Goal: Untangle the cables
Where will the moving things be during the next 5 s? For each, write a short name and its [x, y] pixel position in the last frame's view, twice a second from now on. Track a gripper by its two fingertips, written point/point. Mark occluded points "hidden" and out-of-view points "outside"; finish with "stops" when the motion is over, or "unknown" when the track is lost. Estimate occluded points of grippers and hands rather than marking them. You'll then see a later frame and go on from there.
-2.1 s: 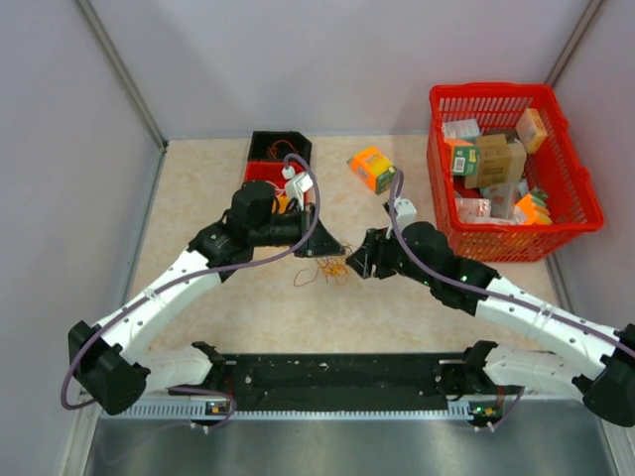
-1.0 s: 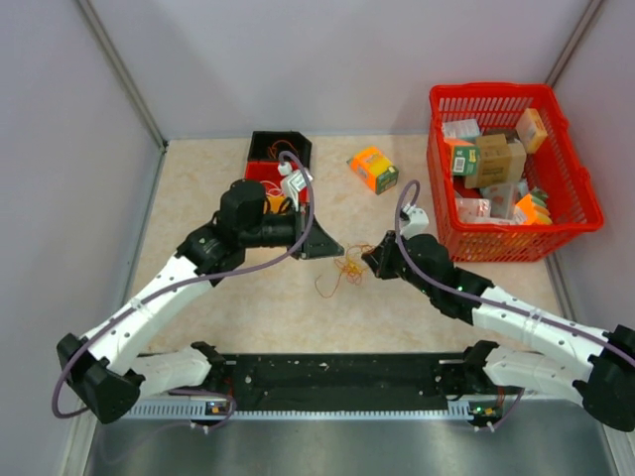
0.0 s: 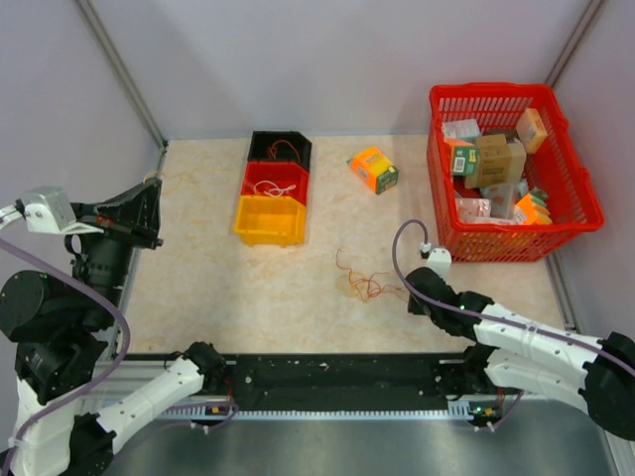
orange cable: [367, 284] [382, 290] stops
yellow cable: [159, 184] [279, 256] [295, 281] [296, 289] [297, 290] [299, 291] [296, 281] [288, 255] [268, 195] [265, 192] [270, 215]
yellow cable: [361, 288] [374, 296] stops
robot's left gripper: [159, 176]/[159, 176] [266, 220]/[266, 220] [290, 265]/[290, 265] [295, 275]/[311, 274] [294, 272]/[324, 275] [302, 271]/[333, 280] [314, 271]/[332, 277] [311, 249]/[311, 249] [272, 178]/[272, 178] [280, 196]/[280, 196] [275, 223]/[275, 223]

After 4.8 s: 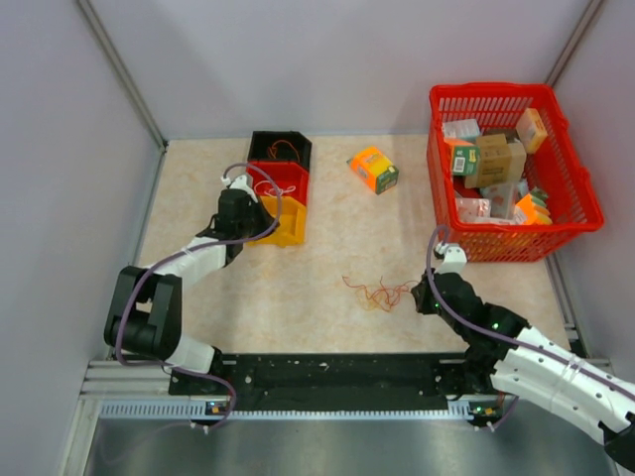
orange cable: [381, 293] [380, 293] [379, 293] [380, 294] [379, 296] [375, 295] [268, 208] hidden [342, 264] stops
yellow cable: [375, 297] [375, 297] [375, 297] [374, 298] [371, 299] [369, 299] hidden hidden [341, 294] [322, 293] [332, 293]
robot's left gripper: [277, 223]/[277, 223] [273, 218]/[276, 216] [253, 216]/[277, 203] [289, 237]/[307, 238] [331, 280]/[354, 287] [343, 282]/[343, 282] [278, 194]/[278, 194] [281, 204]/[281, 204] [323, 232]/[323, 232] [332, 236]/[332, 236] [330, 223]/[330, 223]
robot's right gripper: [413, 289]/[414, 289] [413, 290]/[413, 290] [412, 291]/[413, 291] [404, 293]/[404, 293] [404, 293]/[404, 293] [404, 294]/[404, 294] [405, 298]/[405, 298] [394, 302]/[401, 300] [358, 290]/[376, 280] [351, 291]/[369, 281] [341, 302]/[363, 291]

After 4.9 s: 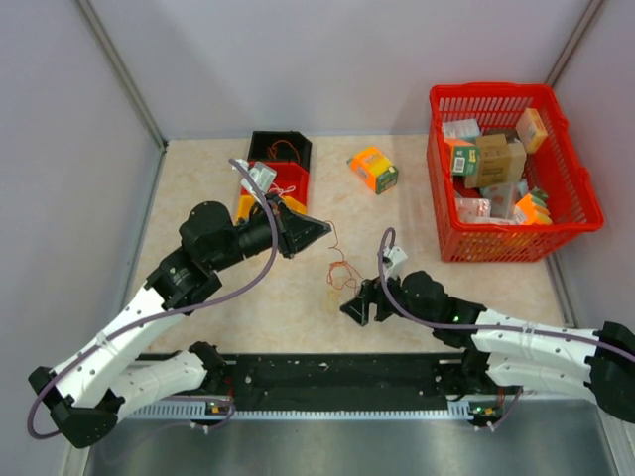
orange cable: [341, 270] [331, 256] [323, 254] [323, 255] [325, 249] [251, 259] [235, 267] [264, 271] [285, 277] [293, 279] [295, 277]
yellow cable: [334, 297] [324, 280] [309, 272] [315, 272] [347, 282] [386, 291] [399, 298] [406, 301] stops
robot's left gripper: [330, 226]/[330, 226] [317, 213]/[317, 213] [314, 210]/[314, 210] [315, 212]/[315, 212] [292, 202]/[292, 202] [187, 188]/[187, 188] [220, 192]/[220, 192] [262, 203]/[262, 203] [260, 260]/[262, 260] [260, 281]/[266, 278] [258, 292]/[283, 272]
robot's right gripper: [342, 306]/[360, 295] [337, 303]/[358, 294] [313, 278]/[329, 275] [304, 280]/[319, 274] [332, 283]/[332, 283] [388, 288]/[388, 288] [400, 293]/[400, 293] [409, 294]/[409, 294] stops

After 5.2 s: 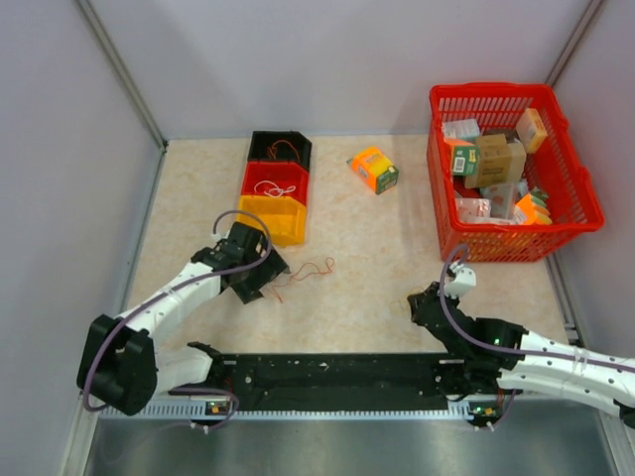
orange cable: [296, 276] [298, 276] [300, 260] [298, 198] [280, 148] [280, 134] [295, 154] [289, 152] [284, 150] stops
robot's left gripper: [262, 294]/[287, 272] [270, 296]/[292, 273] [279, 280]/[279, 280] [273, 187]/[273, 187] [258, 126]/[258, 126] [263, 123]/[263, 123] [275, 146]/[275, 146] [251, 144]/[251, 144] [267, 149]/[267, 149] [285, 147]/[285, 147] [283, 152]/[289, 146]

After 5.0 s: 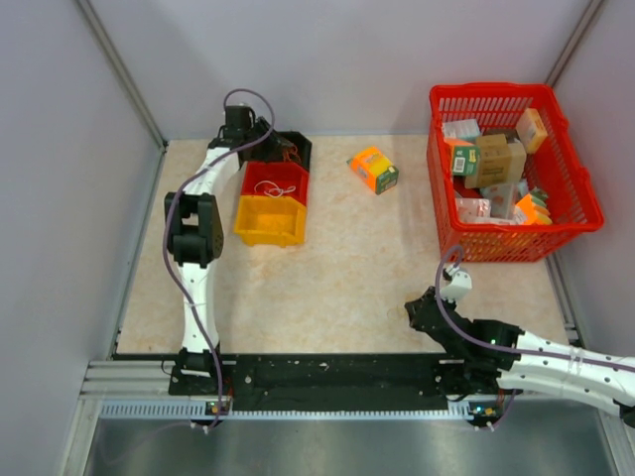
yellow cable: [401, 309] [401, 309] [401, 309] [401, 311] [399, 311] [391, 310] [366, 308] [321, 313] [314, 317] hidden hidden
robot's left gripper: [283, 152]/[289, 144] [265, 125]/[281, 106] [264, 149]/[279, 141] [272, 159]/[281, 156] [283, 147]/[289, 145] [276, 151]/[294, 142] [263, 164]/[281, 158] [289, 241]/[310, 242] [308, 293]/[336, 307] [313, 317]/[321, 321] [322, 236]/[322, 236]
robot's right gripper: [408, 304]/[408, 304] [408, 305]/[408, 305] [406, 306]/[407, 306] [407, 306]/[407, 306] [405, 306]/[406, 306] [404, 305]/[404, 305] [366, 291]/[366, 291] [354, 303]/[377, 295] [402, 284]/[426, 281] [405, 287]/[430, 286] [405, 290]/[429, 288]

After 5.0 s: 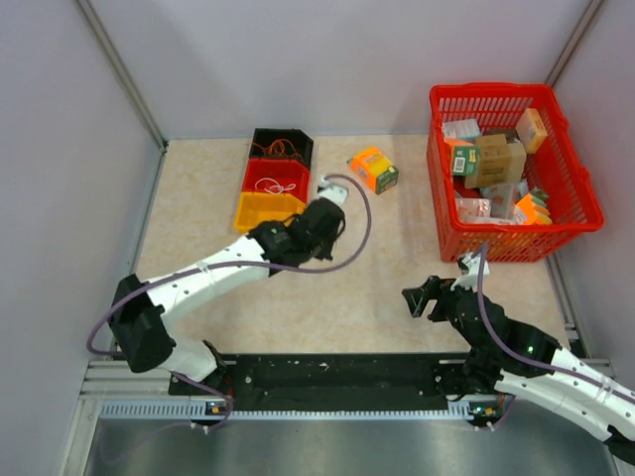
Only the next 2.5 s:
robot's left gripper: [324, 243]/[324, 243] [282, 202]/[282, 202] [273, 199]/[287, 179] [278, 217]/[296, 212] [281, 192]/[298, 212] [270, 194]/[288, 221]
robot's right gripper: [405, 290]/[429, 288] [405, 292]/[428, 291] [404, 293]/[427, 293] [402, 293]/[430, 292] [402, 269]/[435, 264] [417, 256]/[448, 245]

